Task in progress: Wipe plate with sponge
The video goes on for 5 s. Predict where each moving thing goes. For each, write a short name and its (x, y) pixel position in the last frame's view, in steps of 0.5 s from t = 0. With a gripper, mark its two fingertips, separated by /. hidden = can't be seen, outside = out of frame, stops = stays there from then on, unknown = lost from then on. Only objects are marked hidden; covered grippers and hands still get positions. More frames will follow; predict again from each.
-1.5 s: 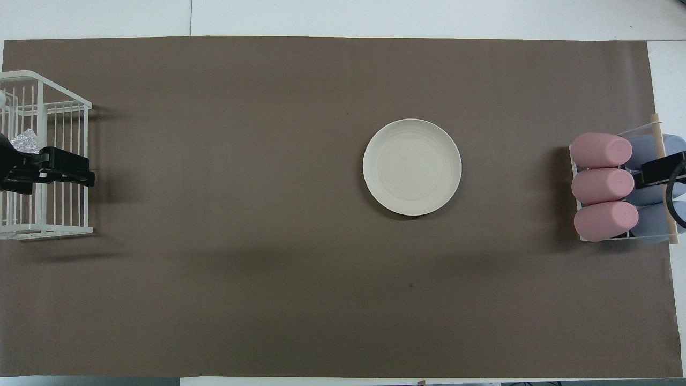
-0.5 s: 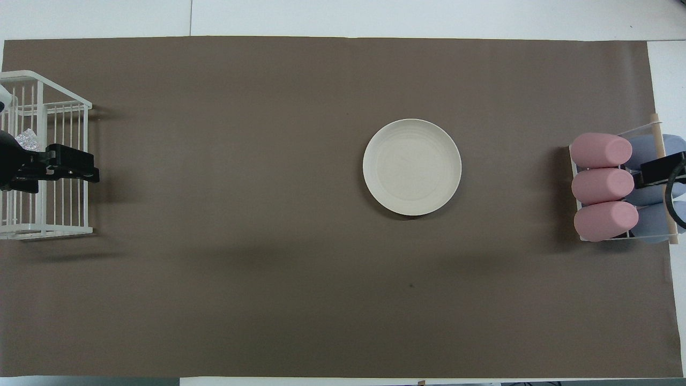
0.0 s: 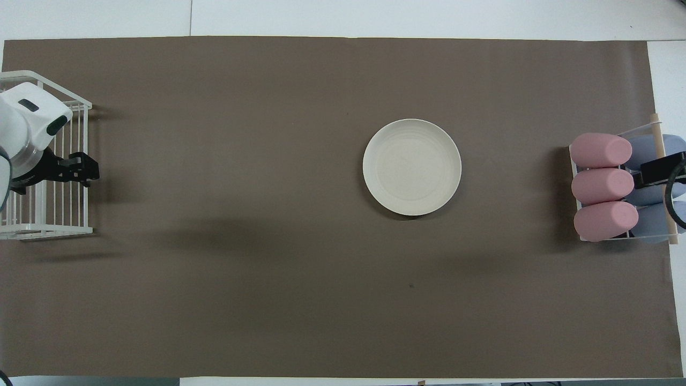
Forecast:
silver mesh sponge: hidden hidden hidden hidden hidden (23, 185) (113, 185) (197, 197) (264, 231) (306, 259) (318, 258)
robot's left gripper: (81, 181)/(20, 188) (66, 171)/(6, 167) (59, 159)/(4, 152) (30, 159)/(19, 158) (19, 153)/(16, 153) (30, 166)/(27, 166) (94, 176)/(91, 177) (176, 173)/(175, 174) (241, 227)/(241, 228) (281, 258)/(281, 258) (293, 259)/(292, 259)
robot's right gripper: outside/(640, 180) outside/(640, 180) outside/(640, 180) outside/(639, 180) outside/(640, 180) outside/(641, 173) (661, 207)/(616, 166) (599, 227)/(577, 171) (514, 225)/(499, 166) (381, 242)/(382, 180) (357, 267)/(359, 208)

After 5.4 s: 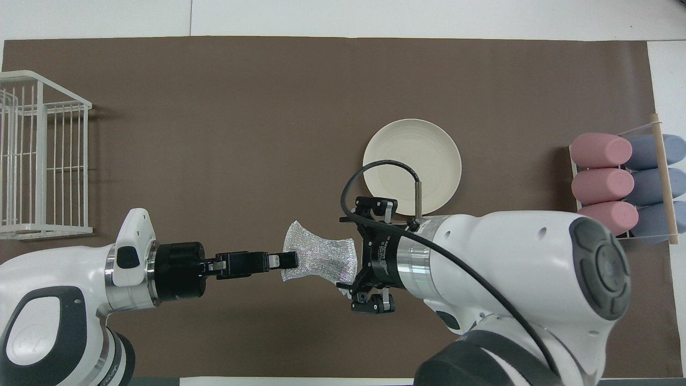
silver mesh sponge: (320, 258) (320, 257) (320, 257) (346, 247) (385, 208) (399, 202) (410, 199) (426, 190) (407, 190) (414, 182) (416, 182)
robot's left gripper: (294, 257)/(294, 257) (295, 258)/(295, 258) (297, 259)/(297, 259) (290, 262)/(283, 265) (226, 262)/(210, 268) (168, 232)/(138, 240) (119, 208)/(69, 210) (73, 195)/(10, 197) (75, 178)/(14, 181) (89, 181)/(31, 184) (89, 181)/(31, 184)
robot's right gripper: (332, 288)/(334, 231) (327, 274)/(328, 244) (327, 262)/(327, 256) (342, 255)/(342, 249) (399, 201)/(397, 197) (408, 202)/(406, 198) (424, 193)/(422, 190) (443, 176)/(441, 174) (399, 186)/(397, 183) (422, 175)/(420, 171) (432, 171)/(430, 168)

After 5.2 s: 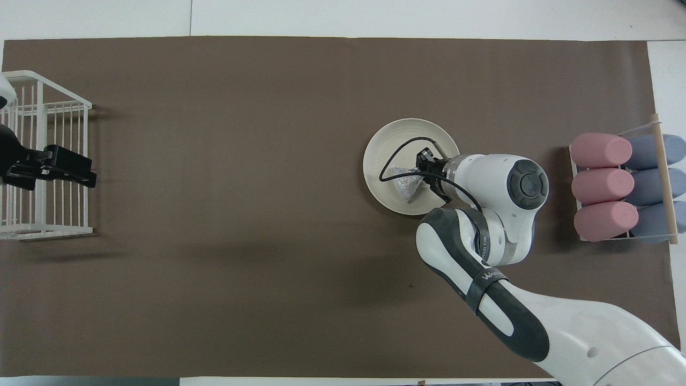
silver mesh sponge: (412, 183) (389, 191) (383, 186) (376, 189) (371, 203) (371, 218) (367, 221) (367, 221) (368, 221) (369, 222) (367, 215)
robot's left gripper: (88, 181)/(30, 184) (88, 179)/(30, 182) (89, 178)/(31, 182) (88, 179)/(30, 182) (111, 170)/(65, 188) (209, 159)/(191, 194) (296, 175)/(287, 212) (347, 205)/(332, 231) (356, 201)/(349, 215) (359, 208)/(358, 210) (355, 206)/(355, 208)
robot's right gripper: (421, 174)/(419, 171) (399, 184)/(397, 181) (393, 182)/(391, 179) (394, 174)/(392, 169) (384, 205)/(382, 200) (386, 216)/(384, 210) (383, 217)/(381, 211) (383, 217)/(381, 211) (383, 217)/(382, 211) (386, 222)/(381, 207) (455, 222)/(415, 181)

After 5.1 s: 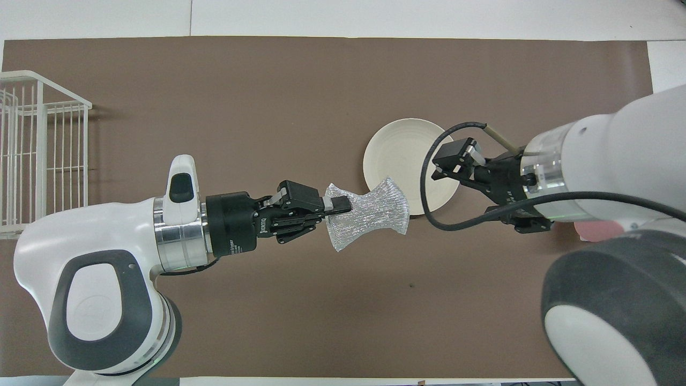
silver mesh sponge: (367, 213) (266, 215) (172, 221) (96, 218) hidden hidden (15, 159) (27, 161) (29, 162) (25, 161) (23, 160)
robot's left gripper: (347, 202)/(346, 203) (252, 203)/(252, 204) (170, 216)/(169, 217) (74, 197)/(71, 198) outside outside (23, 144)/(20, 144) (31, 151)/(28, 151) (32, 149)/(26, 148) (52, 148)/(3, 143) (42, 141)/outside
robot's right gripper: (482, 212)/(437, 174) (598, 184)/(546, 173) (634, 174)/(579, 175) (635, 178)/(582, 179) (643, 180)/(592, 181) (682, 178)/(627, 182) (677, 167)/(621, 172) (680, 167)/(624, 171) (681, 167)/(624, 168) stops

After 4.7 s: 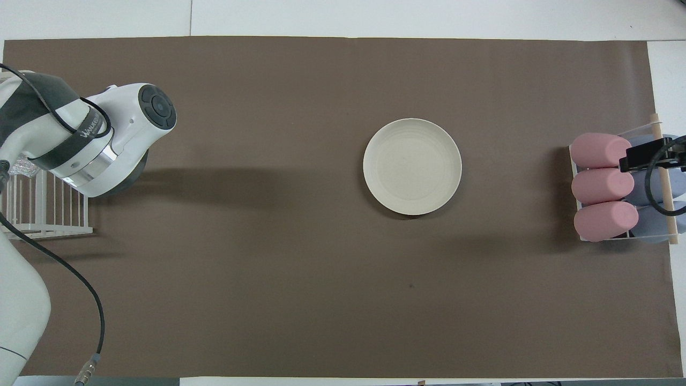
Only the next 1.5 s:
robot's left gripper: (54, 147)/outside (37, 139)/outside (34, 148)/outside (57, 185)/outside

